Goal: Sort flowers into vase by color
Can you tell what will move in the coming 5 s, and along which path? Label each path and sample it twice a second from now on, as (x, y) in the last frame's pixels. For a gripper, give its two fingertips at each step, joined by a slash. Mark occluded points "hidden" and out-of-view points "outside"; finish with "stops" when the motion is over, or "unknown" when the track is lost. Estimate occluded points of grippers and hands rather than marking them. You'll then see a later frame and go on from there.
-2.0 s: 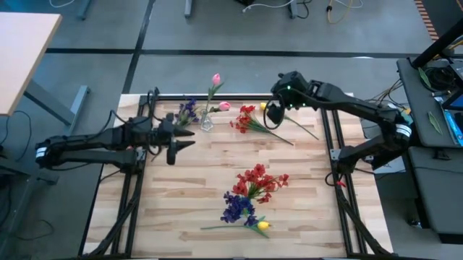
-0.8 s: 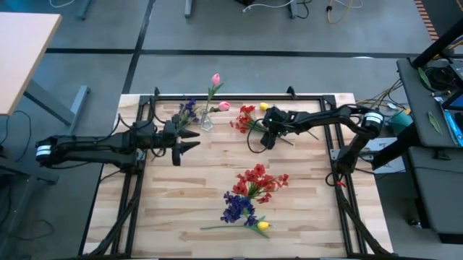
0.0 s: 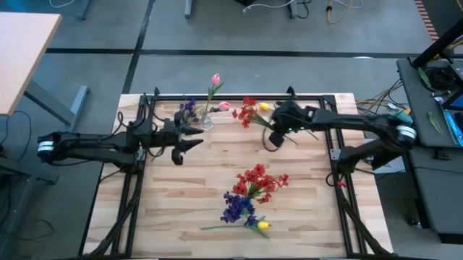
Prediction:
red flower bunch: (255, 118) (273, 106) (271, 103) (258, 108) (246, 113) (240, 113) (228, 114) (216, 138) (215, 165) (222, 171) (230, 177)
robot's left gripper: (204, 133)/(204, 140) (218, 129)/(217, 143) (240, 122)/(240, 138) (255, 113)/(255, 129) (259, 116)/(259, 127) (258, 121)/(258, 122) (240, 123)/(240, 124) (222, 150)/(222, 150) (231, 179)/(231, 180) (237, 187)/(237, 188) (239, 190)/(239, 191)
robot's right gripper: (270, 128)/(270, 127) (280, 119)/(280, 118) (273, 119)/(273, 119) (260, 121)/(260, 121) (253, 124)/(253, 123) (253, 123)/(252, 117) (261, 121)/(261, 109) (267, 125)/(268, 112) (267, 128)/(268, 116) stops

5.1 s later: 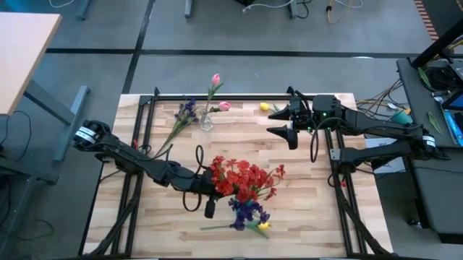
red flower bunch: (231, 178) (231, 181) (231, 182) (234, 184) (237, 186) (235, 188) (232, 188) stops
robot's left gripper: (239, 191)/(239, 191) (239, 191)/(239, 192) (238, 191)/(238, 192) (243, 194)/(243, 195) (243, 195)/(243, 196) (243, 192)/(242, 200) (236, 187)/(236, 201) (219, 179)/(219, 193) (209, 156)/(210, 170) (204, 146)/(206, 158) (200, 142)/(202, 154)
robot's right gripper: (267, 129)/(268, 117) (268, 132)/(269, 121) (270, 174)/(268, 163) (264, 188)/(261, 176) (257, 192)/(255, 180) (259, 191)/(257, 179) (266, 177)/(267, 166) (279, 146)/(286, 138) (284, 123)/(291, 117) (278, 117)/(283, 111) (279, 116)/(280, 115)

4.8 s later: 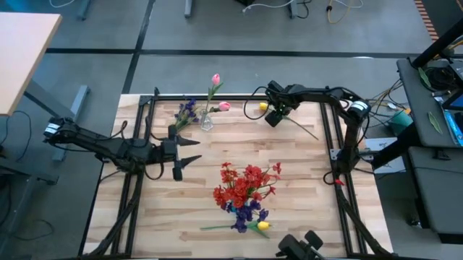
yellow tulip: (284, 117) (284, 123) (267, 92) (260, 101) (248, 108) (245, 108) (239, 105) (217, 99) (200, 88) (197, 86) (199, 93)
robot's left gripper: (200, 144)/(202, 155) (199, 138)/(201, 149) (202, 134)/(203, 146) (229, 118)/(230, 131) (246, 105)/(247, 118) (249, 104)/(249, 109) (248, 105)/(248, 105) (213, 97)/(213, 97) (199, 85)/(199, 85) (200, 79)/(200, 79) (197, 81)/(201, 86)
robot's right gripper: (277, 117)/(281, 113) (280, 118)/(280, 118) (267, 96)/(267, 96) (257, 105)/(258, 104) (247, 111)/(247, 111) (246, 111)/(246, 111) (247, 112)/(247, 106) (252, 110)/(253, 100) stops

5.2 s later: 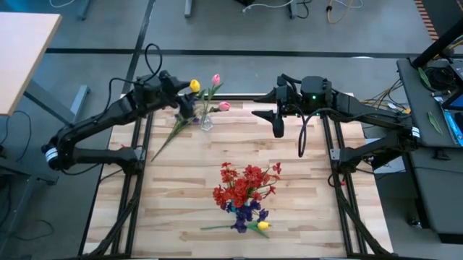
yellow tulip: (199, 95) (201, 104) (211, 112) (211, 112) (211, 112) (211, 112) (211, 112) (211, 112) (211, 112) (211, 112) hidden
purple iris bunch: (179, 125) (179, 125) (179, 125) (179, 125) (179, 125) (179, 125) (177, 121) (170, 101) (158, 79) (176, 91) (208, 97)
robot's left gripper: (193, 84)/(198, 91) (181, 88)/(191, 99) (170, 103)/(181, 114) (175, 118)/(185, 126) (172, 124)/(182, 132) (174, 127)/(180, 132) (174, 126)/(175, 127) (173, 103)/(173, 103) (171, 78)/(171, 78) (189, 110)/(189, 110) (216, 116)/(216, 116)
robot's right gripper: (252, 112)/(253, 101) (252, 112)/(253, 101) (252, 112)/(253, 102) (252, 113)/(253, 102) (252, 113)/(253, 103) (252, 113)/(254, 103) (252, 113)/(254, 103) (253, 115)/(254, 105) (252, 114)/(253, 103) (243, 120)/(242, 108) (231, 123)/(229, 107)

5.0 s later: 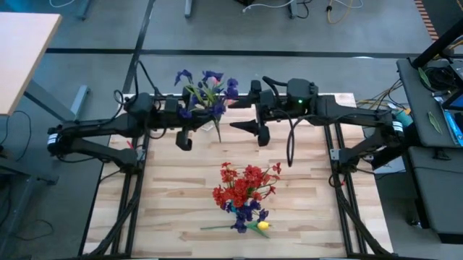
purple iris bunch: (208, 97) (217, 100) (224, 99) (242, 106) (273, 126) (304, 146) (272, 158) (250, 164) (242, 162) (233, 159) (207, 172)
robot's left gripper: (216, 116)/(216, 116) (226, 118)/(226, 118) (230, 117)/(230, 118) (221, 112)/(221, 124) (212, 132)/(209, 147) (215, 157)/(211, 174) (240, 157)/(238, 177) (247, 151)/(245, 169) (248, 159)/(248, 160) (237, 160)/(237, 160) (219, 187)/(219, 187)
robot's right gripper: (231, 123)/(229, 107) (222, 123)/(220, 104) (218, 115)/(218, 112) (235, 117)/(235, 117) (268, 137)/(268, 137) (276, 156)/(276, 156) (243, 168)/(243, 168) (232, 169)/(231, 169) (229, 165)/(228, 159) (265, 148)/(264, 130) (283, 153)/(283, 138)

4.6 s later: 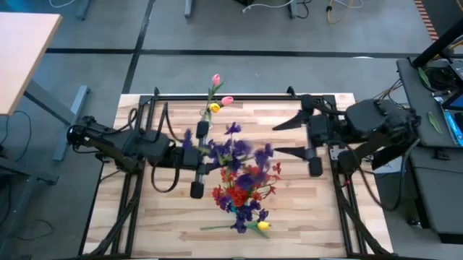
purple iris bunch: (231, 159) (201, 175) (171, 191) (185, 196) (184, 204) (185, 205) (187, 201) (189, 199) (192, 198) (194, 198) (196, 197)
robot's left gripper: (235, 162)/(235, 162) (210, 186)/(210, 186) (195, 195)/(195, 195) (200, 203)/(200, 203) (207, 209)/(207, 209) (209, 210)/(209, 210) (212, 203)/(212, 203) (213, 202)/(213, 202) (215, 202)/(215, 202) (217, 202)/(217, 202) (218, 205)/(218, 205)
robot's right gripper: (273, 148)/(271, 130) (287, 152)/(288, 138) (285, 166)/(286, 154) (274, 186)/(274, 174) (263, 198)/(263, 186) (252, 203)/(253, 192) (247, 206)/(248, 190) (242, 212)/(242, 196) (239, 210)/(241, 193) (237, 209)/(237, 193) (237, 207)/(237, 196)

